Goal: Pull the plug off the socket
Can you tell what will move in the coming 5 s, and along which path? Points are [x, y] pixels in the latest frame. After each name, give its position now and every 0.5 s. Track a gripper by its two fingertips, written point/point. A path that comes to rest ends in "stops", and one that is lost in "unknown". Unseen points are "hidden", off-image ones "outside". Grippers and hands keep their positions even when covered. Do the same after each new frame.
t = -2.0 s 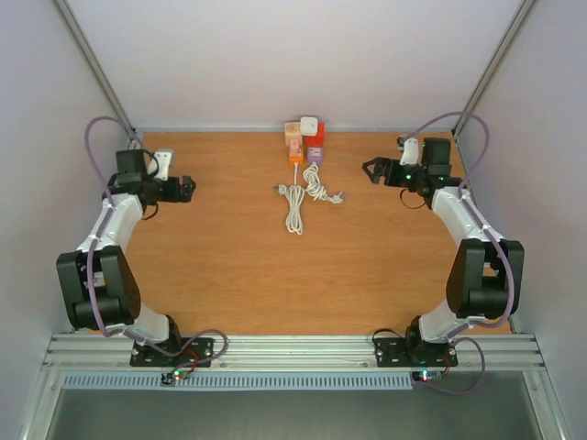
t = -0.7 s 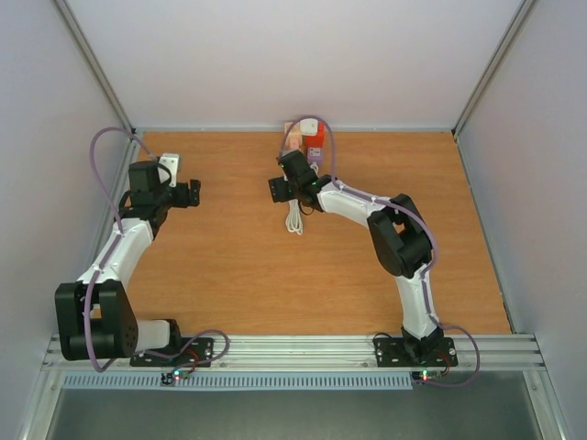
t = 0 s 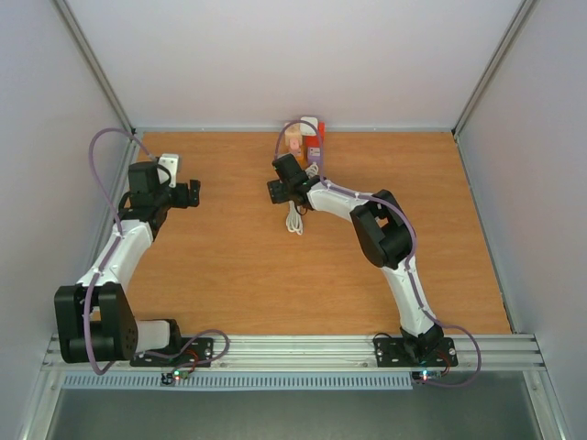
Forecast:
orange power strip: [294, 148] [294, 151] [294, 166] [296, 187] [297, 190] [297, 190] [297, 190] [296, 192] [293, 203] [293, 213] [295, 216]
beige cube plug adapter: [293, 131] [293, 134] [292, 149] [292, 171] [293, 174] [293, 174] [293, 174] [292, 177] [290, 188] [290, 201] [293, 208]
small pink plug: [294, 145] [294, 147] [294, 163] [297, 186] [298, 190] [298, 190] [298, 190] [297, 192] [293, 204] [297, 216] [305, 222]
robot's right gripper: [273, 193]/[290, 179] [273, 198]/[289, 183] [281, 220]/[293, 204] [300, 248]/[308, 229] [298, 216]/[310, 202] [297, 215]/[307, 206] [299, 218]/[305, 212] [298, 227]/[302, 223] [295, 244]/[296, 240] [309, 260]/[309, 256] [325, 255]/[330, 236]

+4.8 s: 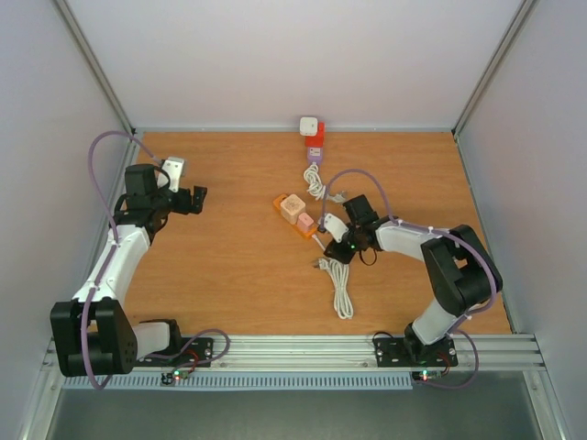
orange power strip: [295, 216] [295, 216] [294, 217] [286, 222] [270, 245] [260, 263] [258, 268] [258, 269] stops
beige cube plug adapter: [293, 208] [293, 208] [291, 209] [284, 214] [269, 239] [259, 258] [257, 263] stops
small pink plug: [305, 222] [305, 222] [304, 221] [298, 226] [285, 247] [277, 263] [276, 268] [275, 269] stops
robot's left gripper: [176, 183]/[208, 191] [178, 183]/[209, 191] [179, 182]/[210, 191] [178, 181]/[209, 191] [194, 197]/[219, 217] [222, 232]/[231, 264] [248, 246]/[246, 281] [258, 249]/[255, 281] [259, 254]/[257, 275] stops
robot's right gripper: [325, 255]/[326, 246] [317, 246]/[326, 222] [301, 236]/[310, 214] [296, 234]/[301, 219] [280, 260]/[281, 243] [276, 278]/[273, 261] [275, 281]/[272, 264] [274, 282]/[271, 265] stops

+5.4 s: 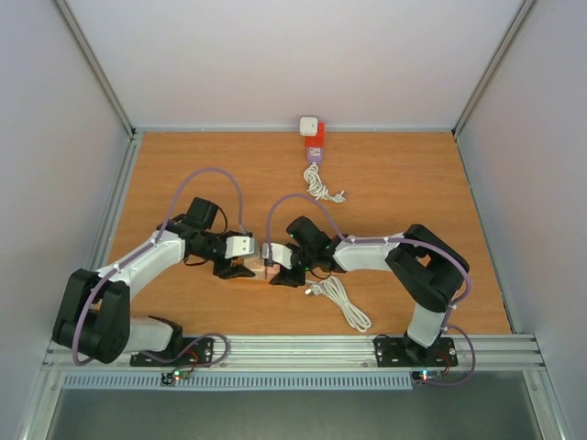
beige cube plug adapter: [254, 264] [251, 259] [243, 246] [225, 215] hidden hidden hidden hidden hidden [158, 168] hidden
robot's left gripper: [257, 254]/[255, 274] [256, 249]/[254, 270] [245, 237]/[245, 258] [222, 201]/[226, 222] [192, 171]/[196, 192] [174, 153]/[172, 173] [168, 150]/[162, 167] [163, 156]/[154, 171] [163, 158]/[152, 176] [162, 148]/[152, 176] [164, 149]/[171, 181]

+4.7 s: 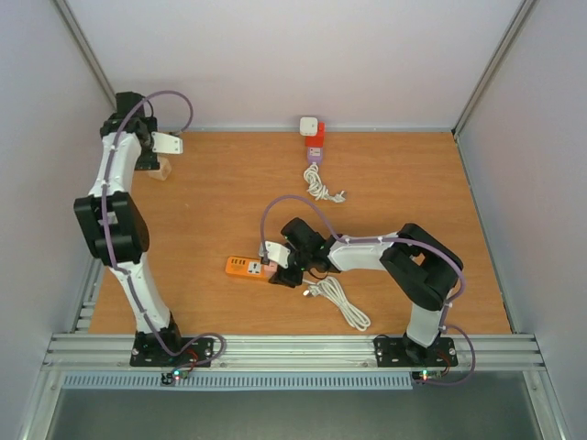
robot's left gripper: [153, 132]/[153, 164] [183, 169]/[191, 201] [222, 216]/[225, 246] [253, 248]/[253, 271] [266, 253]/[265, 275] [268, 259]/[267, 277] [269, 263]/[268, 276] stops

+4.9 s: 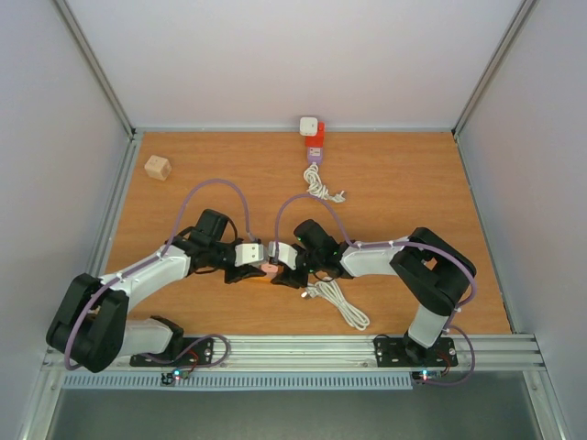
small pink plug: [269, 269] [260, 258] [236, 229] [201, 190] hidden hidden hidden hidden hidden hidden hidden
robot's left gripper: [267, 265]/[267, 274] [260, 255]/[261, 264] [232, 227]/[234, 236] [194, 188]/[198, 196] [180, 169]/[184, 176] [177, 168]/[181, 175] [179, 169]/[186, 183] [179, 162]/[196, 186] [181, 174]/[205, 198] [183, 173]/[210, 194] [185, 182]/[212, 202]
robot's right gripper: [274, 282]/[271, 265] [274, 282]/[271, 265] [274, 282]/[271, 265] [274, 282]/[271, 265] [274, 282]/[271, 265] [274, 282]/[271, 265] [274, 281]/[271, 264] [274, 281]/[271, 264] [274, 278]/[272, 257] [267, 274]/[265, 250] [272, 278]/[270, 256]

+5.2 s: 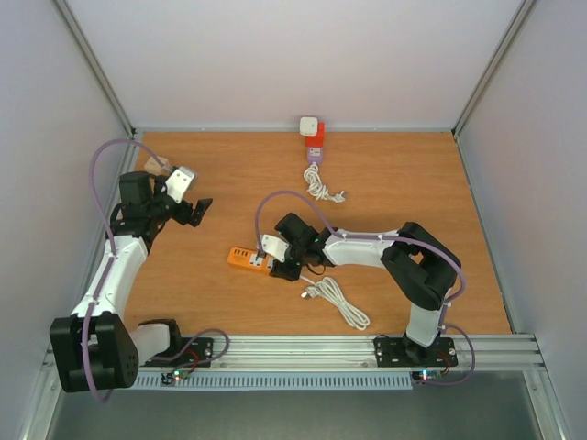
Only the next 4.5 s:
orange power strip: [255, 261] [291, 245] [339, 228] [380, 217] [408, 196] [416, 186] [420, 177] [424, 170] stops
robot's left gripper: [184, 181]/[212, 201] [185, 181]/[212, 201] [186, 181]/[213, 201] [186, 181]/[214, 201] [181, 181]/[210, 199] [171, 175]/[203, 190] [166, 175]/[199, 187] stops
robot's right gripper: [273, 275]/[271, 259] [306, 258]/[307, 242] [348, 247]/[353, 232] [389, 238]/[396, 226] [415, 216]/[423, 205] [427, 193]/[436, 182] [424, 188]/[438, 174] [397, 169]/[415, 149] [330, 179]/[344, 159] [305, 193]/[318, 175]

